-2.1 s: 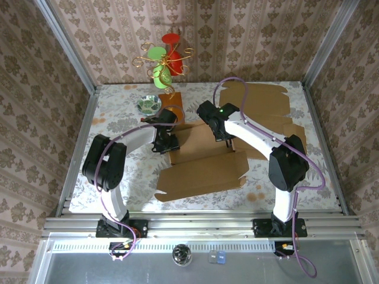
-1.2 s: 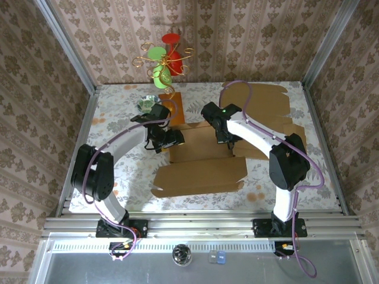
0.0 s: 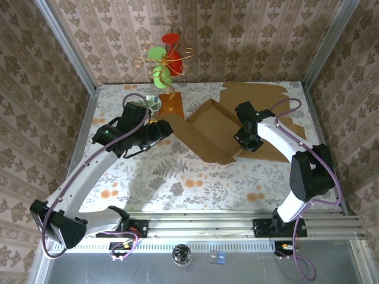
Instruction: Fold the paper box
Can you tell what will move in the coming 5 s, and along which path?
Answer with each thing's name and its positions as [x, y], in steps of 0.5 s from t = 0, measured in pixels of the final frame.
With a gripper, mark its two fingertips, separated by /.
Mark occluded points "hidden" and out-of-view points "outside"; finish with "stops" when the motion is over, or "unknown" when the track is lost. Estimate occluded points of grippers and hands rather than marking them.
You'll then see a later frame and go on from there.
brown cardboard box: [205, 131] [206, 133] [208, 134] [207, 141] [195, 134] [192, 139] [188, 139] [189, 139] [189, 138] [190, 140] [193, 143]
robot's left gripper: [157, 140]/[169, 131] [172, 140]/[180, 133] [177, 134]/[177, 134] [179, 130]/[179, 130] [173, 116]/[174, 116] [176, 115]/[176, 115] [177, 114]/[177, 114] [180, 115]/[180, 115] [180, 115]/[180, 115] [179, 105]/[185, 117] [144, 119]/[160, 128]
robot's right gripper: [245, 146]/[245, 146] [244, 149]/[245, 150] [242, 155]/[242, 156] [231, 143]/[239, 154] [224, 118]/[234, 122] [224, 115]/[235, 108] [219, 114]/[227, 102] [216, 109]/[221, 101] [216, 107]/[218, 104] [218, 110]/[219, 110] [226, 117]/[226, 116]

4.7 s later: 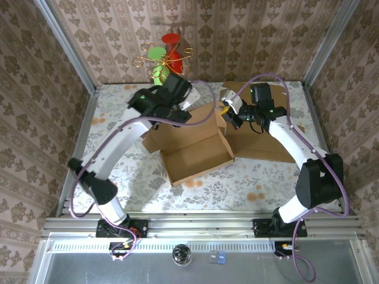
brown cardboard box: [191, 143] [194, 144] [195, 144] [196, 143] [196, 141] [198, 134] [201, 130] [201, 134] [203, 139] [204, 146] [205, 149]
robot's left gripper: [173, 103]/[183, 116] [134, 135]/[149, 140] [138, 136]/[151, 139] [151, 133]/[156, 135] [157, 133]/[157, 133] [161, 121]/[161, 121] [169, 113]/[170, 113] [170, 120]/[170, 120] [171, 126]/[171, 126] [172, 133]/[172, 133] [174, 135]/[174, 135]
robot's right gripper: [221, 114]/[221, 113] [228, 119]/[228, 118] [229, 118]/[229, 118] [229, 118]/[229, 117] [227, 119]/[228, 119] [231, 114]/[232, 114] [234, 111]/[234, 111] [231, 119]/[232, 119] [232, 123]/[232, 122] [225, 134]/[236, 133] [223, 149]/[241, 151]

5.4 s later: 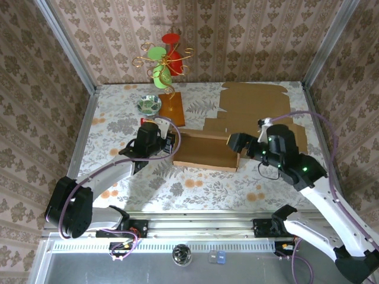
robot's left gripper: [174, 135]/[174, 135] [174, 135]/[175, 135] [174, 135]/[174, 136] [173, 140]/[175, 141] [168, 145]/[178, 147] [156, 154]/[166, 151] [156, 135]/[165, 129] [168, 145]/[177, 140] [168, 150]/[177, 145] [169, 152]/[177, 148] [173, 153]/[178, 151]
robot's right gripper: [230, 139]/[246, 144] [241, 124]/[251, 136] [233, 131]/[240, 141] [233, 134]/[240, 142] [234, 138]/[241, 145] [234, 138]/[243, 146] [233, 137]/[244, 147] [232, 142]/[244, 152] [231, 149]/[244, 158] [232, 154]/[242, 160] [232, 155]/[238, 159]

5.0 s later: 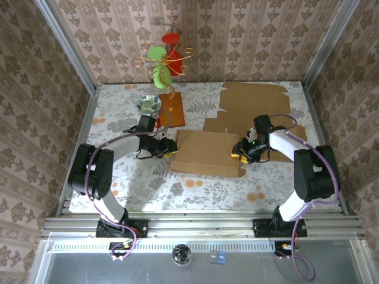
brown cardboard box: [207, 153] [207, 154] [207, 152] [206, 149] [205, 149] [205, 149] [206, 150] [209, 154] [213, 161] stops
robot's left gripper: [172, 153]/[178, 151] [175, 152]/[177, 151] [175, 152]/[176, 152] [173, 154]/[174, 153] [172, 154]/[173, 153] [168, 154]/[172, 152] [170, 130]/[180, 138] [189, 148]/[190, 169] [191, 152]/[190, 172] [195, 155]/[194, 169] [194, 152]/[194, 163]
robot's right gripper: [232, 155]/[238, 159] [233, 155]/[238, 159] [230, 147]/[243, 155] [227, 146]/[239, 155] [223, 141]/[230, 149] [217, 136]/[221, 142] [221, 137]/[224, 146] [227, 151]/[228, 162] [228, 160]/[229, 172] [229, 163]/[230, 176] [247, 151]/[247, 168]

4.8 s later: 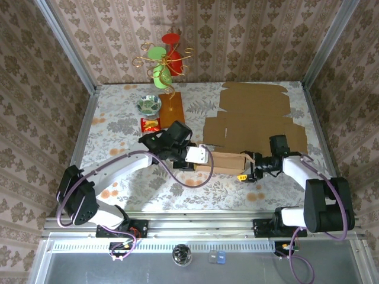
brown cardboard box: [218, 162] [210, 160] [202, 159] [199, 158] [197, 158] [195, 158] stops
robot's left gripper: [196, 154]/[195, 166] [188, 152]/[190, 163] [185, 153]/[188, 165] [185, 153]/[188, 165] [184, 154]/[186, 164] [180, 154]/[182, 164] stops
robot's right gripper: [237, 160]/[237, 176] [259, 145]/[262, 159] [229, 148]/[235, 159] [228, 150]/[231, 157] [232, 137]/[240, 143] [237, 138]/[245, 137] [229, 142]/[235, 139] [231, 142]/[233, 140] [231, 140]/[231, 140] stops

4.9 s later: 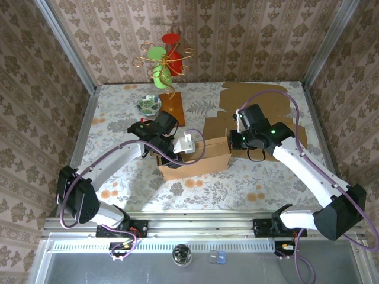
robot's left gripper: [180, 154]/[182, 163] [180, 149]/[183, 162] [176, 144]/[182, 157] [153, 134]/[161, 139] [148, 143]/[156, 147] [151, 146]/[155, 148] [155, 147]/[155, 147] [157, 146]/[157, 147] [159, 150]/[159, 150] [160, 155]/[160, 155] [160, 155]/[161, 155]

